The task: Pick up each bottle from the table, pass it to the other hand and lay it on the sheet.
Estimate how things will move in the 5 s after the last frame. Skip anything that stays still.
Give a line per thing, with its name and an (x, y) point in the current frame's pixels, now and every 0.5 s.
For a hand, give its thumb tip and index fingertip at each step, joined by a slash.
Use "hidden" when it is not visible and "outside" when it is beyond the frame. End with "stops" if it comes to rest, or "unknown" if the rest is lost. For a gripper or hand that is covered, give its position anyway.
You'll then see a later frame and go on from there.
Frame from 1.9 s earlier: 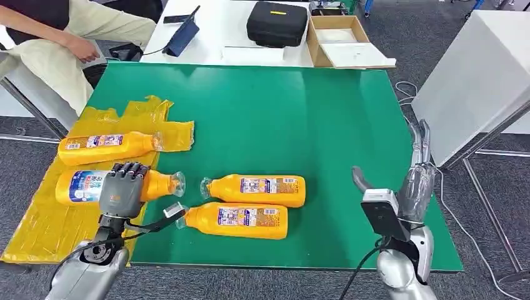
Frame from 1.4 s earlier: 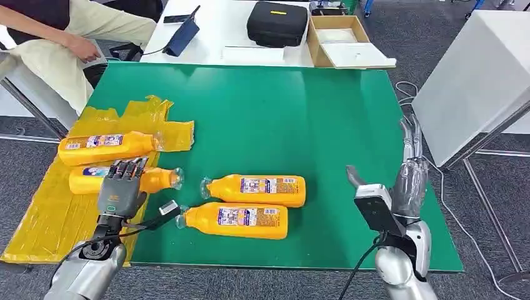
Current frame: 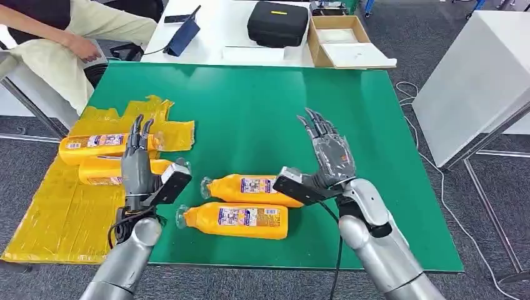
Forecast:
orange juice bottle: (256, 190) (256, 190) (256, 190) (256, 190) (256, 190) (256, 190) (256, 190) (257, 187) (256, 180) (252, 170) (247, 159)
left robot hand: (184, 160)/(152, 119) (187, 158)/(153, 116) (189, 155)/(154, 113) (194, 151)/(158, 108) (200, 153)/(166, 110) (200, 153)/(166, 110) (200, 152)/(166, 109) (205, 150)/(171, 106) (205, 151)/(170, 109) (198, 158)/(160, 120) (191, 166)/(149, 131)
right robot hand: (286, 172)/(298, 116) (280, 182)/(287, 130) (274, 192)/(277, 144) (272, 199)/(276, 157) (270, 205)/(277, 165) (268, 206)/(275, 167) (262, 205)/(268, 166) (258, 201)/(268, 169) (255, 195)/(267, 167) (254, 187)/(267, 159) (253, 178)/(266, 150)

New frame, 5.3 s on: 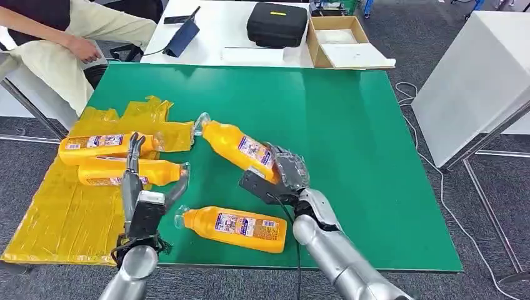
orange juice bottle: (244, 152) (252, 129) (254, 111) (234, 117) (212, 133) (208, 134) (204, 134) (202, 137) (176, 134) (110, 134) (61, 154)
left robot hand: (186, 170)/(143, 138) (217, 165)/(185, 120) (240, 157)/(218, 103) (238, 143)/(216, 94) (234, 140)/(213, 97) (231, 140)/(211, 100) (226, 137)/(212, 109) (224, 140)/(210, 110) (198, 141)/(179, 105) (130, 147)/(110, 105) (73, 165)/(74, 128)
right robot hand: (253, 173)/(266, 145) (255, 162)/(272, 129) (254, 152)/(274, 116) (237, 156)/(253, 120) (219, 170)/(232, 130) (215, 172)/(227, 131) (211, 172)/(221, 128) (209, 176)/(219, 130) (231, 181)/(244, 128) (285, 182)/(308, 127) (323, 185)/(357, 133)

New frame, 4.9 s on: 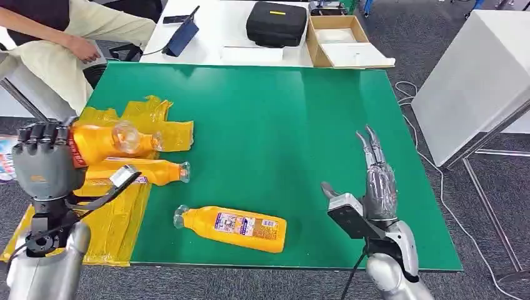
orange juice bottle: (108, 147) (108, 147) (108, 147) (108, 146) (110, 141) (110, 139) (115, 129) (134, 97) (158, 60) stops
orange juice bottle: (132, 172) (132, 172) (132, 172) (132, 167) (133, 158) (133, 155) (131, 150) (139, 117) (154, 74) stops
orange juice bottle: (56, 151) (80, 167) (106, 179) (126, 168) (136, 170) (149, 176) (141, 170) (138, 134) (146, 90) stops
left robot hand: (66, 162)/(66, 123) (99, 178)/(104, 144) (127, 191)/(136, 162) (142, 180)/(148, 155) (146, 177)/(149, 149) (160, 170)/(151, 130) (165, 153)/(144, 110) (159, 128)/(119, 83) (149, 107)/(88, 58) (152, 105)/(90, 56) (157, 105)/(97, 57)
right robot hand: (323, 184)/(357, 132) (324, 190)/(356, 139) (322, 189)/(352, 137) (318, 190)/(347, 137) (314, 190)/(341, 137) (294, 208)/(312, 150) (285, 207)/(300, 145) (279, 205)/(293, 141) (274, 207)/(282, 145) (268, 213)/(268, 151) (259, 223)/(253, 161)
human hand on the left: (97, 51)/(99, 57) (97, 51)/(99, 57) (97, 51)/(99, 57) (75, 71)/(69, 86) (58, 140)/(55, 175) (20, 100)/(25, 116) (62, 121)/(68, 140) (111, 118)/(115, 140) (108, 66)/(110, 81) (82, 53)/(82, 65) (86, 55)/(87, 68)
human hand on the right: outside outside outside outside (98, 31)/(99, 36) (87, 18)/(92, 22) (62, 51)/(87, 58) (74, 70)/(107, 73) (112, 52)/(136, 48) (103, 41)/(130, 45) outside

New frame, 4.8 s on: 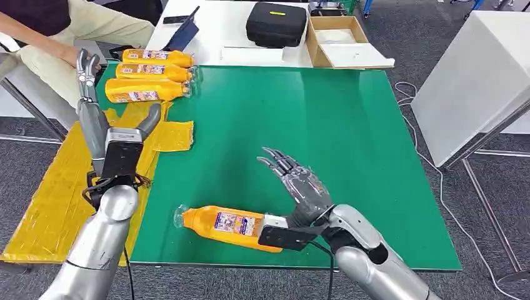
orange juice bottle: (234, 228) (234, 228) (234, 228) (234, 228) (234, 228) (234, 228) (234, 227) (234, 223) (234, 222) (235, 215) (251, 203)
left robot hand: (157, 105)/(96, 56) (157, 104)/(99, 57) (158, 103)/(101, 58) (159, 104)/(103, 60) (159, 108)/(105, 64) (163, 110)/(110, 66) (167, 110)/(114, 68) (169, 110)/(117, 68) (169, 110)/(118, 69) (171, 111)/(120, 70) (173, 119)/(124, 80)
right robot hand: (263, 220)/(258, 157) (253, 226)/(246, 166) (242, 232)/(235, 175) (240, 238)/(234, 184) (248, 244)/(246, 193) (247, 248)/(244, 196) (247, 249)/(243, 197) (251, 245)/(244, 196) (251, 244)/(243, 196) (251, 238)/(246, 200) (263, 230)/(265, 192)
human hand on the left: (84, 55)/(86, 67) (88, 56)/(88, 69) (91, 58)/(91, 70) (92, 59)/(92, 70) (92, 58)/(91, 69) (94, 60)/(95, 68) (96, 61)/(97, 68) stops

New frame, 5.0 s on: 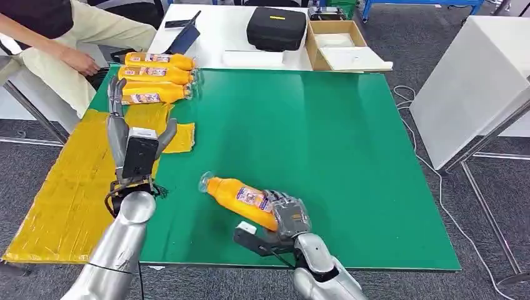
orange juice bottle: (251, 203) (267, 172) (283, 142) (288, 122) (274, 119) (260, 117) (248, 120) (235, 125) (226, 130) (223, 132) (176, 125)
left robot hand: (173, 119)/(124, 80) (207, 131)/(170, 85) (241, 142)/(217, 90) (260, 146)/(243, 92) (259, 139)/(238, 88) (258, 132)/(234, 84) (254, 129)/(232, 81) (249, 126)/(230, 78) (241, 125)/(227, 88) (237, 125)/(224, 94) (195, 116)/(171, 90)
right robot hand: (263, 230)/(265, 192) (274, 204)/(286, 167) (286, 179)/(306, 142) (288, 163)/(313, 126) (275, 161)/(300, 122) (263, 158)/(286, 119) (252, 161)/(273, 120) (242, 165)/(260, 123) (235, 170)/(250, 127) (231, 174)/(250, 129) (251, 174)/(289, 127)

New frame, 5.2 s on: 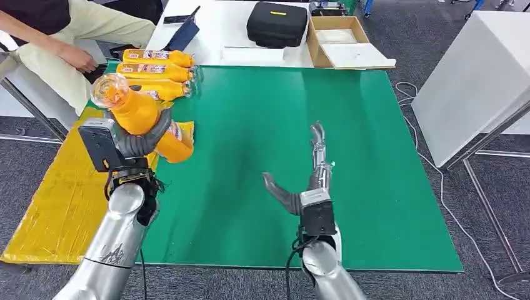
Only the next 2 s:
orange juice bottle: (145, 121) (132, 120) (116, 145) (109, 163) (115, 174)
left robot hand: (168, 111)/(137, 88) (157, 124)/(121, 95) (145, 156)/(144, 124) (141, 178)/(147, 151) (146, 190)/(152, 164)
right robot hand: (265, 174)/(313, 126) (312, 171)/(353, 138) (352, 163)/(380, 134) (357, 158)/(382, 127) (353, 156)/(375, 125)

